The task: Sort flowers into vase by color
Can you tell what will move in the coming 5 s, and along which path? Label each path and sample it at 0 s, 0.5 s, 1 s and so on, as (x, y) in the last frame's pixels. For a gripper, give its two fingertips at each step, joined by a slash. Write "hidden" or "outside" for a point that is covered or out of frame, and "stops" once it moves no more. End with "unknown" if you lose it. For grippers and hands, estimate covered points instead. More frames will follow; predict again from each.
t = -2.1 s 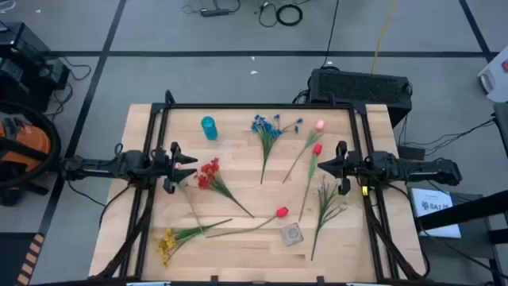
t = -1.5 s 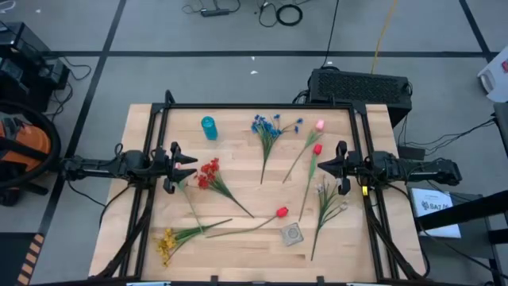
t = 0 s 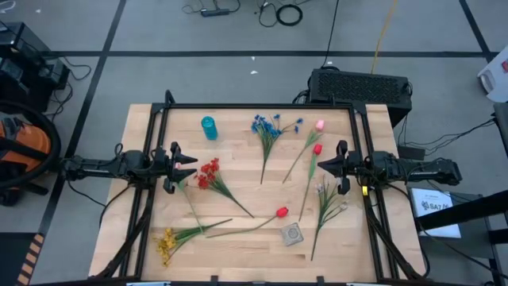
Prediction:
blue flower bunch: (269, 137) (269, 137) (269, 137) (269, 137) (269, 137) (269, 137) (269, 138) (264, 138) (258, 138) (237, 112) (212, 80)
robot's right gripper: (317, 164)/(317, 164) (316, 153)/(316, 153) (296, 139)/(296, 139) (269, 141)/(272, 140) (264, 143)/(275, 142) (264, 150)/(276, 152) (266, 144)/(276, 145) (271, 148)/(276, 147) (264, 144)/(264, 144) (230, 92)/(230, 92) (206, 79)/(206, 79)

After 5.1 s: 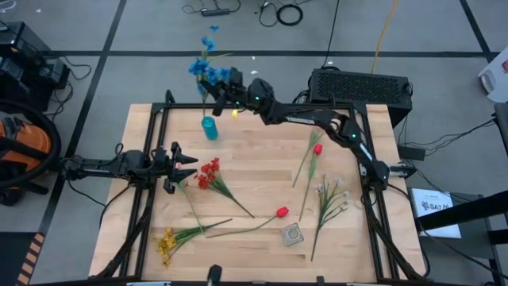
blue flower bunch: (207, 73) (200, 80) (198, 90) (197, 98) (197, 101) (201, 104) stops
robot's left gripper: (198, 161)/(197, 171) (198, 161)/(197, 171) (198, 161)/(197, 171) (198, 161)/(197, 171) (198, 161)/(197, 171) (198, 161)/(197, 171) (198, 161)/(197, 171) (198, 160)/(197, 169) (197, 158)/(196, 167) (206, 145)/(211, 152) (195, 169)/(204, 172)
robot's right gripper: (201, 80)/(201, 80) (197, 87)/(197, 87) (196, 98)/(196, 98) (197, 105)/(198, 104) (200, 111)/(203, 105) (211, 120)/(215, 110) (236, 131)/(242, 123) (259, 158)/(265, 152) (290, 184)/(297, 181) (313, 176)/(319, 173) (322, 160)/(327, 156)

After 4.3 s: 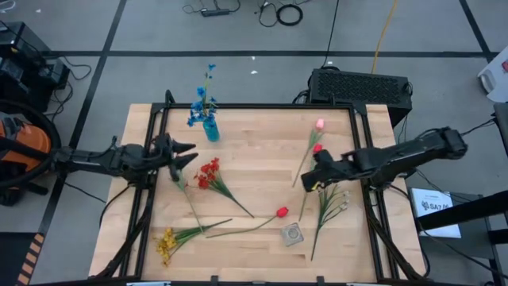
pink tulip: (186, 191) (185, 191) (185, 191) (185, 191) (190, 189) (190, 189) (187, 190) (203, 189) (231, 188) (268, 189) (303, 200)
robot's left gripper: (197, 145)/(200, 153) (201, 156)/(210, 160) (179, 189)/(189, 189) (181, 201)/(190, 198) (184, 201)/(193, 198) (186, 201)/(194, 199) (186, 197)/(187, 197) (172, 192)/(172, 192) (210, 184)/(210, 184) (275, 194)/(275, 195) (309, 207)/(309, 207)
robot's right gripper: (306, 180)/(312, 178) (321, 164)/(326, 160) (322, 159)/(327, 154) (320, 156)/(325, 152) (319, 156)/(324, 152) (317, 155)/(322, 151) (317, 155)/(322, 151) (317, 155)/(322, 152) (317, 155)/(323, 152) (318, 159)/(323, 155) (320, 165)/(323, 160)

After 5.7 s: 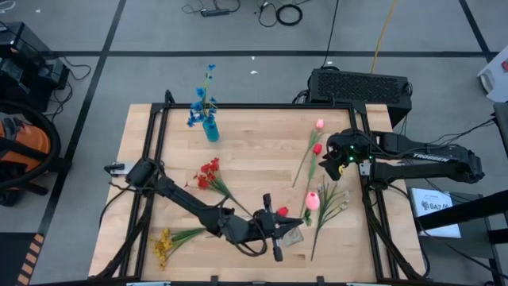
white flower bunch: (327, 209) (327, 209) (327, 209) (327, 209) (327, 209) (327, 209) (326, 209) (326, 208) (326, 201) (327, 190) (327, 179)
robot's left gripper: (303, 221)/(303, 221) (304, 230)/(304, 230) (302, 223)/(304, 228) (286, 215)/(289, 225) (247, 204)/(249, 209) (219, 188)/(220, 192) (207, 182)/(208, 186) stops
robot's right gripper: (319, 165)/(323, 159) (320, 165)/(324, 160) (321, 166)/(324, 160) (321, 165)/(325, 160) (320, 164)/(325, 161) (320, 171)/(322, 170) (328, 194)/(330, 194) (327, 212)/(338, 214) (319, 219)/(332, 221) (325, 208)/(325, 208) (336, 185)/(336, 185)

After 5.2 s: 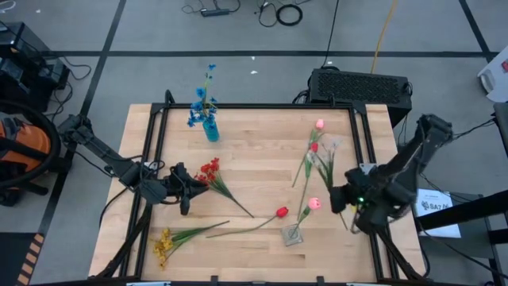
white flower bunch: (328, 174) (338, 181) (341, 207) (323, 225) (294, 226) (294, 224) (291, 224) (289, 226) (287, 226) (282, 227) (282, 234)
robot's right gripper: (330, 189)/(330, 189) (335, 198)/(335, 198) (345, 220)/(345, 220) (326, 237)/(326, 237) (293, 238)/(293, 238) (288, 232)/(288, 232) (287, 229)/(287, 229) (287, 232)/(287, 230) (288, 231)/(288, 229) (284, 235)/(284, 233) (284, 241)/(284, 235)

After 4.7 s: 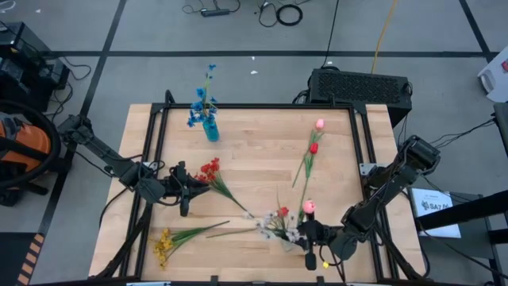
white flower bunch: (279, 228) (285, 239) (301, 246) (293, 243) stops
robot's left gripper: (209, 185)/(210, 189) (209, 185)/(210, 189) (209, 185)/(210, 189) (209, 185)/(210, 189) (209, 185)/(210, 189) (209, 184)/(210, 187) (209, 184)/(210, 187) (208, 173)/(210, 176) (209, 169)/(211, 173) (210, 168)/(212, 170) (233, 175)/(236, 176)
robot's right gripper: (283, 238)/(283, 236) (285, 243)/(285, 233) (299, 246)/(297, 236) (319, 240)/(318, 234) (332, 216)/(334, 213) (320, 198)/(322, 197) (310, 191)/(312, 191) (302, 182)/(303, 182) (298, 174)/(300, 174) (320, 180)/(322, 180) (329, 163)/(329, 163)

